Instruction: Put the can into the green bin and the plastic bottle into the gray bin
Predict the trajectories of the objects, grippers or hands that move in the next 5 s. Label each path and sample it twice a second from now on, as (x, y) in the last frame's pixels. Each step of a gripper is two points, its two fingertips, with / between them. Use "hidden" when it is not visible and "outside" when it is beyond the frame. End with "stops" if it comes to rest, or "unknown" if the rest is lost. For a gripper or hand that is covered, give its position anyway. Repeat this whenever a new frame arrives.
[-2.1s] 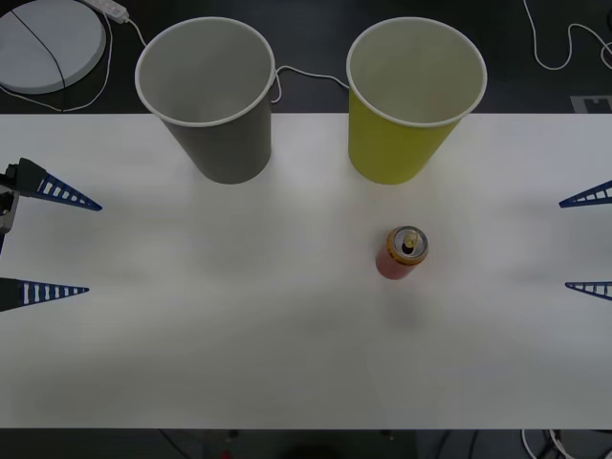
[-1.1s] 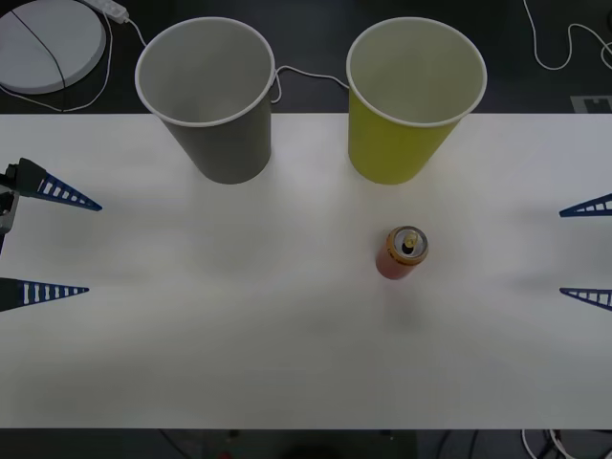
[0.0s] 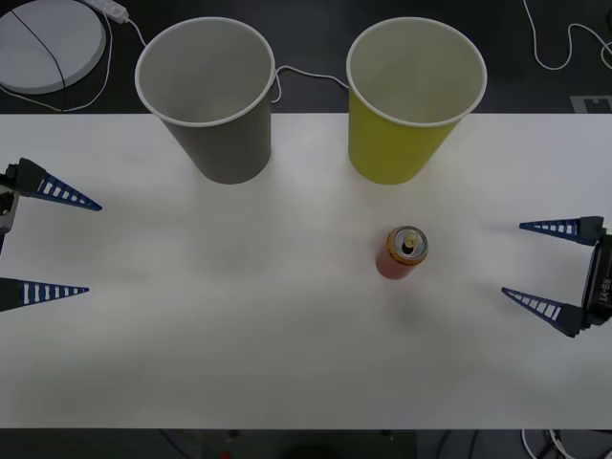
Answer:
red and orange drink can: (402, 252) (402, 252) (402, 252) (401, 253) (400, 255) (399, 257) (417, 254) (444, 248) (472, 243) (524, 227) (564, 183)
robot's right gripper: (501, 290)/(517, 230) (460, 288)/(481, 233) (421, 291)/(443, 238) (390, 291)/(411, 239) (368, 283)/(393, 232) (368, 271)/(386, 237) (382, 257)/(388, 245) (407, 259)/(412, 246) (446, 255)/(450, 241) (498, 242)/(503, 229) (546, 203)/(552, 193)

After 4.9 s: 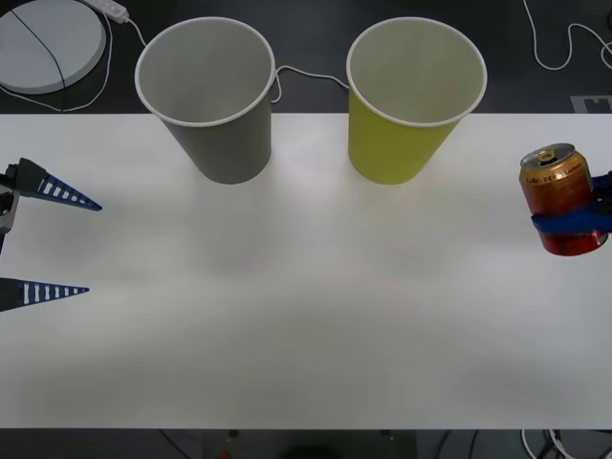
red and orange drink can: (563, 200) (565, 135) (533, 78) (476, 47) (434, 50) (406, 101) (401, 122) (407, 130) (412, 135) stops
robot's right gripper: (532, 217)/(537, 206) (547, 157)/(554, 148) (509, 101)/(518, 93) (451, 69)/(460, 61) (417, 56)/(427, 48) (406, 64)/(435, 37) (427, 65)/(461, 28) (497, 83)/(510, 36) (546, 132)/(543, 71) (558, 192)/(544, 121) (560, 240)/(546, 167)

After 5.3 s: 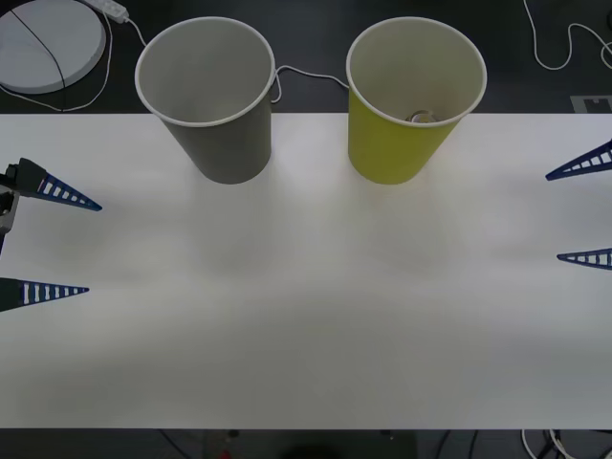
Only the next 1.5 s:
robot's right gripper: (560, 255)/(549, 181) (550, 286)/(542, 211) (526, 300)/(522, 225) (516, 300)/(514, 225)

